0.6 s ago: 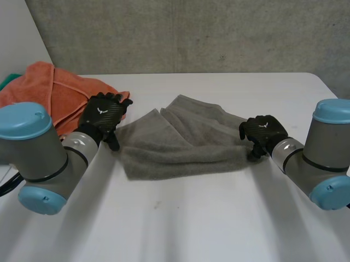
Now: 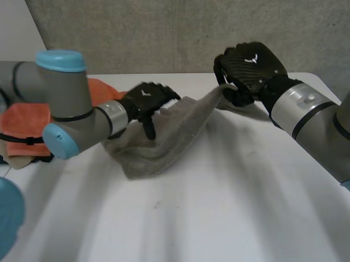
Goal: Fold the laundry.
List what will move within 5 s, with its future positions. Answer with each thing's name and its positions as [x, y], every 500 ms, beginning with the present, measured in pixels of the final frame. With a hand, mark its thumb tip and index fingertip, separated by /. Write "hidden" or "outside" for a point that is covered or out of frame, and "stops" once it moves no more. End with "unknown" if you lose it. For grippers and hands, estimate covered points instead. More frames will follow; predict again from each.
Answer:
gray towel: [174, 132] [174, 135] [174, 138] [174, 140] [174, 140] [174, 140] [172, 135] [158, 114] [144, 93] [152, 86] [173, 90]
left robot hand: [151, 138]/[179, 98] [141, 148]/[163, 106] [130, 159]/[146, 115] [122, 162]/[135, 120] [125, 136]/[145, 114] [133, 139]/[151, 121] [129, 106]/[142, 95] outside outside outside outside
right robot hand: [225, 93]/[222, 84] [223, 114]/[215, 91] [221, 135]/[208, 98] [224, 155]/[207, 107] [246, 172]/[230, 126] [247, 170]/[232, 124] [251, 166]/[237, 120] [258, 144]/[251, 112] [264, 121]/[265, 104] [272, 109]/[274, 98] [281, 103]/[280, 93]

